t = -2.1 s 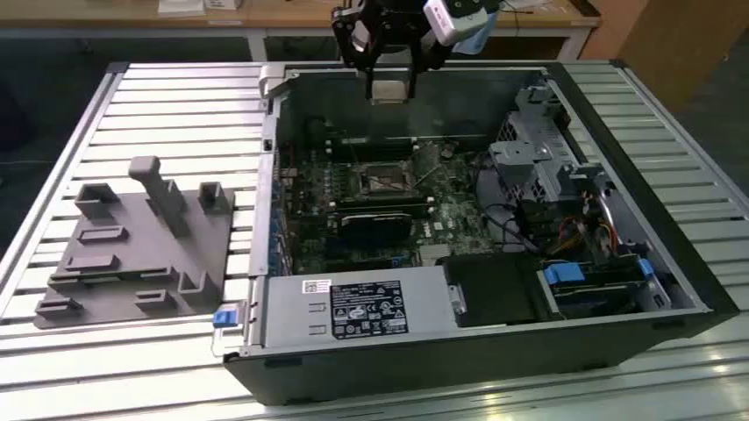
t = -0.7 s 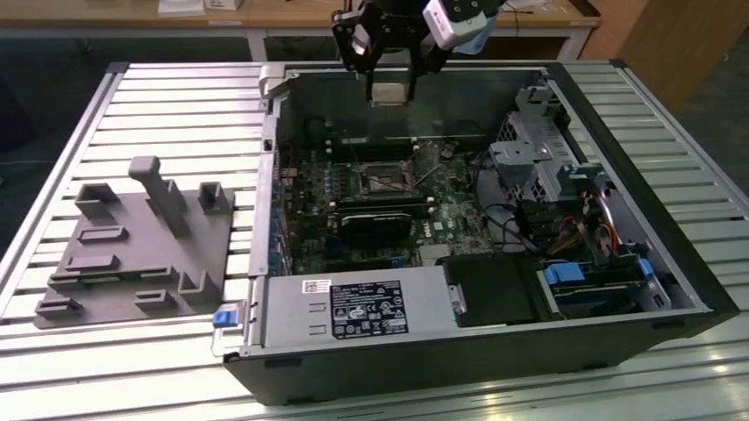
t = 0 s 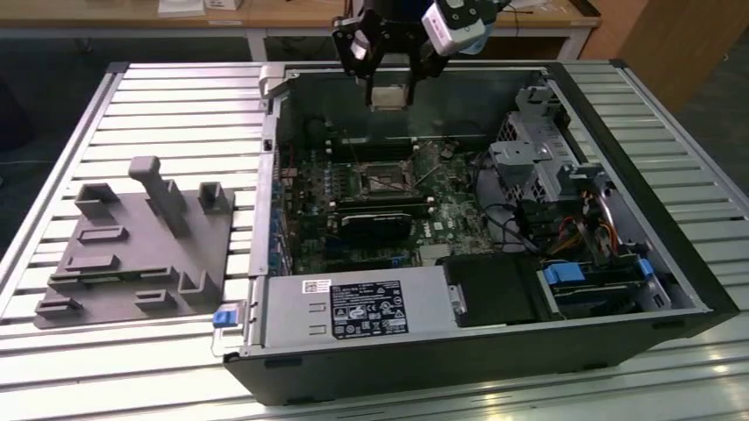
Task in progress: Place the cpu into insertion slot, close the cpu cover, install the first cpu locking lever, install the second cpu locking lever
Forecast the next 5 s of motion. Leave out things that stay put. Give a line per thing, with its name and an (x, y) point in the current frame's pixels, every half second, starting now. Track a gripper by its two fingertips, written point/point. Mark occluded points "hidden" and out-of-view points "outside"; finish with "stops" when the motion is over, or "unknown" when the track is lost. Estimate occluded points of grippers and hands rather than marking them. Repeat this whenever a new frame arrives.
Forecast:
silver CPU chip: (389, 98) (388, 102) (387, 105) (387, 109) (387, 112) (387, 116) (388, 120) (389, 124) (390, 129) (391, 132) (391, 135)
gripper: (406, 112)/(373, 113) (406, 116)/(372, 116) (405, 119)/(372, 119) (405, 122)/(372, 123) (404, 125)/(372, 126) (405, 129)/(373, 129) (406, 132)/(375, 133) (407, 136)/(376, 137) (406, 140)/(376, 141) stops

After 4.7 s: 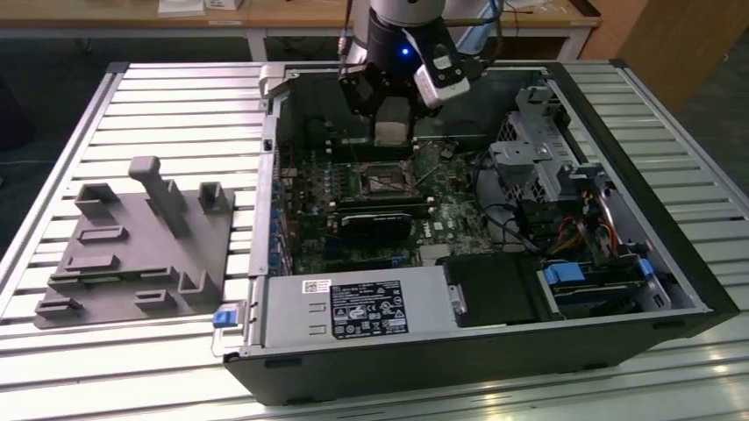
gripper: (407, 144)/(376, 143) (408, 147)/(377, 144) (408, 149)/(378, 145) (409, 152)/(379, 145) (409, 154)/(380, 145) (410, 156)/(382, 146) (410, 158)/(383, 146) (410, 159)/(384, 146) stops

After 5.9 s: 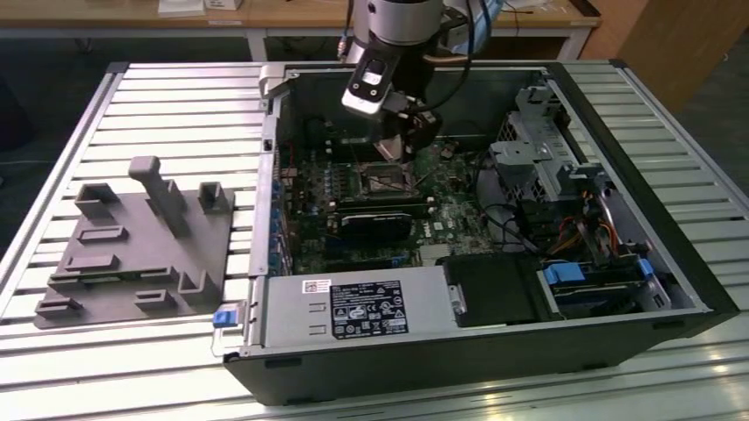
silver CPU chip: (391, 149) (391, 150) (392, 151) (392, 153) (392, 154) (393, 156) (393, 157) (392, 159) (391, 161) stops
gripper: (408, 168)/(391, 149) (407, 170)/(393, 150) (406, 172)/(394, 151) (405, 175)/(396, 153) (404, 177)/(397, 155) (405, 178)/(399, 156) (406, 179)/(399, 158) (404, 181)/(398, 159) (402, 181)/(396, 160) stops

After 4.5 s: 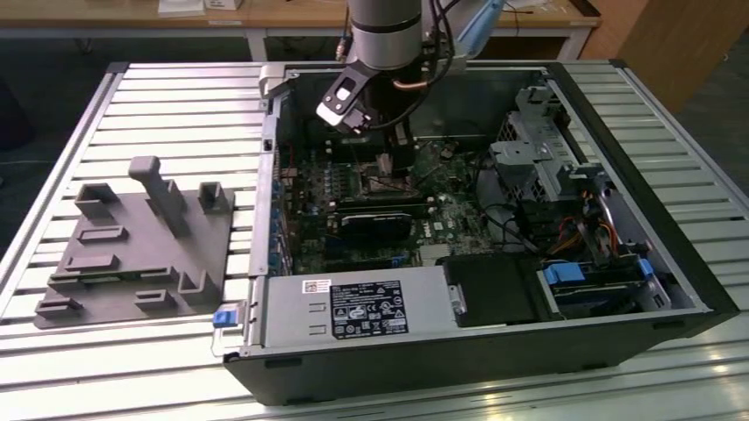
gripper: (400, 183)/(394, 162) (398, 184)/(393, 163) (395, 185)/(390, 165) (394, 187)/(389, 166) (393, 189)/(388, 169) (391, 191)/(387, 171) stops

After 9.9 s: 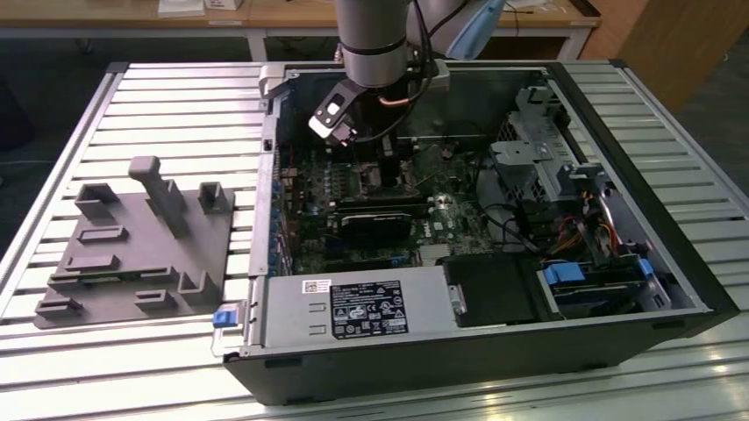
gripper: (390, 191)/(385, 168) (390, 191)/(385, 169) (389, 187)/(386, 175) (388, 182)/(388, 179) (388, 181)/(388, 181) (383, 182)/(383, 181) (382, 182)/(382, 182) (387, 181)/(387, 181) (388, 181)/(388, 181) (388, 176)/(388, 176) (389, 172)/(389, 171)

